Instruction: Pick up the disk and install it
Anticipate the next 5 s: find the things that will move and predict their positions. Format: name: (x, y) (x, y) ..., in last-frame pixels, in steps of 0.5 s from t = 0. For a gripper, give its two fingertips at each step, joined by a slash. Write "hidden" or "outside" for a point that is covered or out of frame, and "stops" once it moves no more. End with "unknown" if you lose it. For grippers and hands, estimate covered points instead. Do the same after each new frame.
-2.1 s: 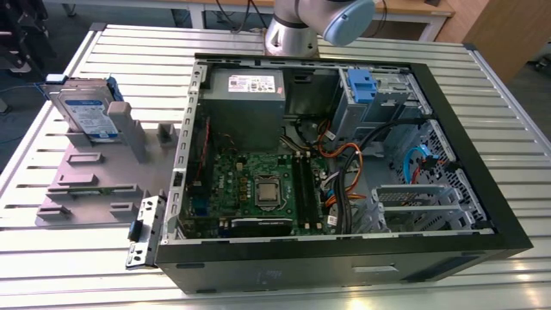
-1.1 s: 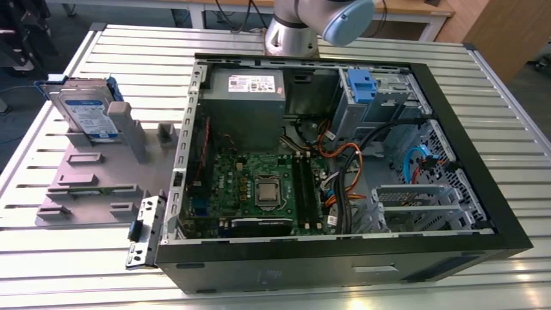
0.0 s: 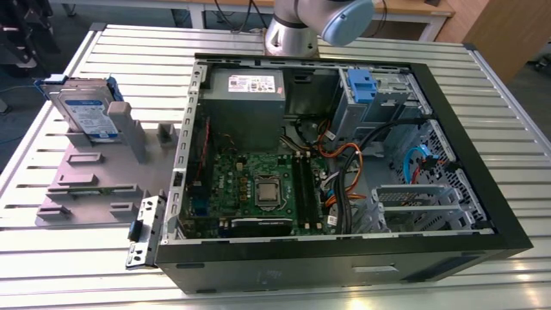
gripper: (64, 71)/(56, 93) (65, 70)/(57, 92) (66, 69)/(58, 91) (67, 68)/(59, 90) (70, 65)/(62, 87) (71, 64)/(63, 85) (71, 65)/(62, 86) stops

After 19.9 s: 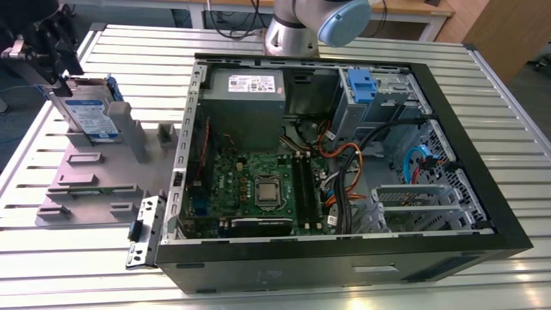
gripper: (86, 90)/(77, 111) (86, 92)/(76, 112) (83, 93)/(74, 113) (83, 94)/(73, 114) (83, 97)/(74, 117) (83, 99)/(73, 119) (82, 100)/(72, 120) (82, 102)/(73, 122) stops

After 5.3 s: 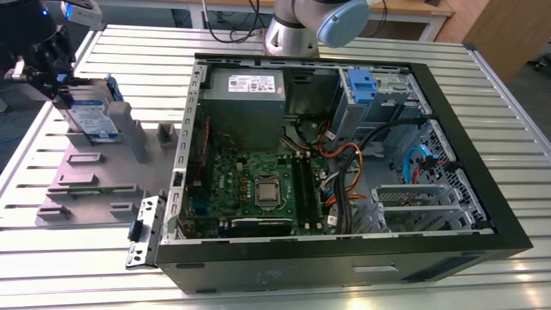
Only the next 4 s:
hard disk in blue caddy: (87, 108) (87, 108) (87, 108) (87, 108) (87, 108) (86, 107) (86, 107) (84, 101) (82, 96)
gripper: (83, 105)/(75, 124) (82, 109)/(77, 121) (82, 110)/(77, 121) (82, 110)/(77, 121) (82, 109)/(77, 120) (82, 109)/(76, 120) (81, 108)/(76, 119) (78, 103)/(73, 114) (75, 99)/(70, 110)

